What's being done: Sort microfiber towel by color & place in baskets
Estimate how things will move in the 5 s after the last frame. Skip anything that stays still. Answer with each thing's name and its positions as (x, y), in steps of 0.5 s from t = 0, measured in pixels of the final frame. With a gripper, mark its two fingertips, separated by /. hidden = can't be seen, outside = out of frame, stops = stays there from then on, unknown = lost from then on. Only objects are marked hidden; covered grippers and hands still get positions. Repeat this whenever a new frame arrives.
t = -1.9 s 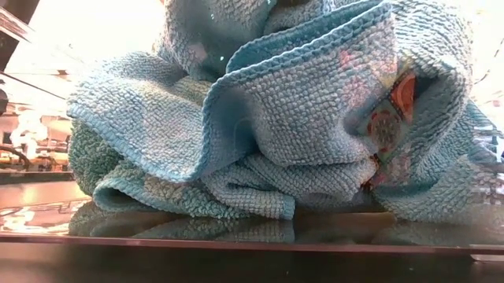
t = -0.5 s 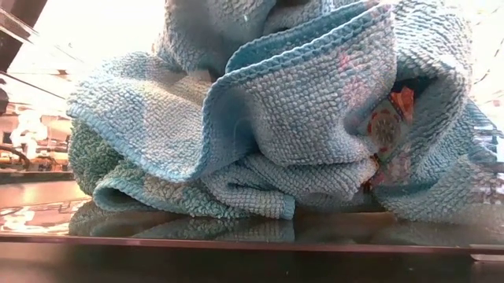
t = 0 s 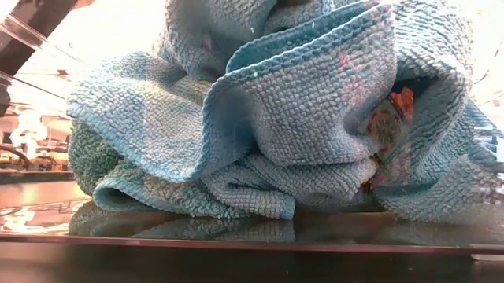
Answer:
light blue towel: (291, 110) (291, 110) (291, 110) (291, 110) (291, 110) (291, 110) (291, 110) (291, 110) (291, 110) (289, 124) (283, 131)
right gripper: outside outside outside outside outside outside outside outside outside (319, 83)/(350, 90) (294, 86)/(325, 95)

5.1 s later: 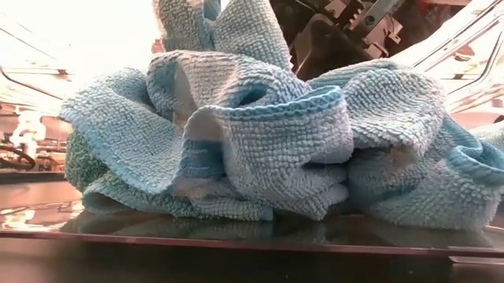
light blue towel: (282, 132) (283, 122) stops
right gripper: (287, 86)/(319, 96) outside outside (449, 83)/(469, 79) (449, 83)/(469, 80) (449, 83)/(470, 81) (449, 83)/(471, 82) (459, 69)/(477, 67) (449, 79)/(469, 79) (450, 99)/(471, 99) (449, 102)/(469, 102)

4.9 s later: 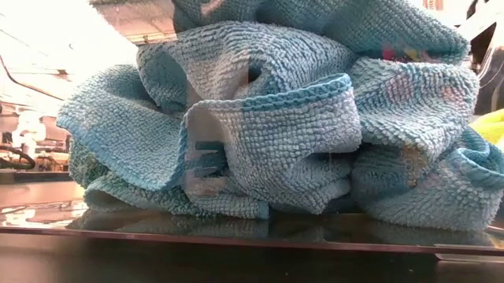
right gripper: (449, 102)/(469, 102) (449, 100)/(469, 100) (447, 63)/(465, 63) outside outside outside outside outside outside outside outside

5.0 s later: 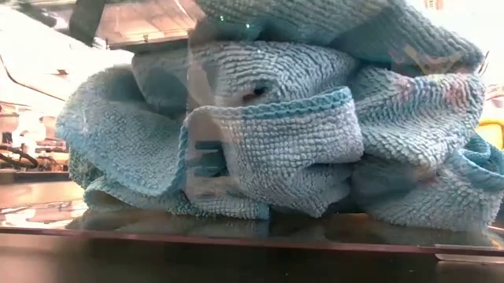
clear plastic bin: (246, 120) (246, 120) (239, 123) (238, 123) (237, 122) (236, 121) (236, 121) (236, 123) (231, 121) (224, 116) (224, 116)
light blue towel: (286, 127) (283, 127) (267, 146) (264, 148) (251, 130) (248, 126) (248, 126) (253, 136) (242, 139) (224, 134) (224, 134)
teal towel: (132, 178) (132, 178) (117, 108) (111, 91) (154, 34) (162, 13) (161, 12) (124, 52) (102, 70) (106, 59) (106, 59)
yellow towel: (484, 148) (484, 148) (478, 149) (477, 149) (477, 149) (477, 149) (477, 149) (477, 149) (470, 151) (461, 153) (461, 153)

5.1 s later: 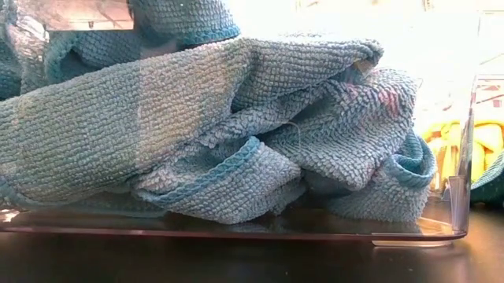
grey-blue towel: hidden hidden hidden hidden hidden hidden hidden hidden (364, 28) (322, 23) (292, 20)
right gripper: outside outside (406, 98)/(435, 114) (386, 106)/(417, 114) (386, 115)/(415, 120) (392, 122)/(412, 125) (396, 119)/(409, 121) (392, 90)/(405, 92) (374, 28)/(387, 31) outside outside

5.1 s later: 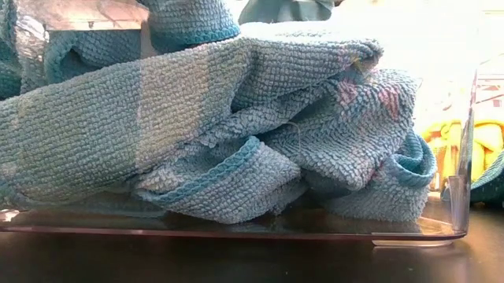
clear plastic bin: (224, 116) (224, 116) (224, 116) (224, 116) (224, 116) (229, 120) (248, 127) (246, 123) stops
light blue towel: (224, 134) (224, 134) (224, 134) (224, 134) (224, 134) (221, 147) (236, 146) (220, 139) (220, 135) (220, 131) (220, 127)
teal towel: (106, 59) (106, 59) (106, 59) (106, 59) (122, 57) (152, 64) (158, 53) (146, 46) (146, 42) (146, 39) (146, 35)
grey-blue towel: (287, 19) (301, 19) (306, 17) hidden hidden hidden hidden hidden hidden hidden hidden

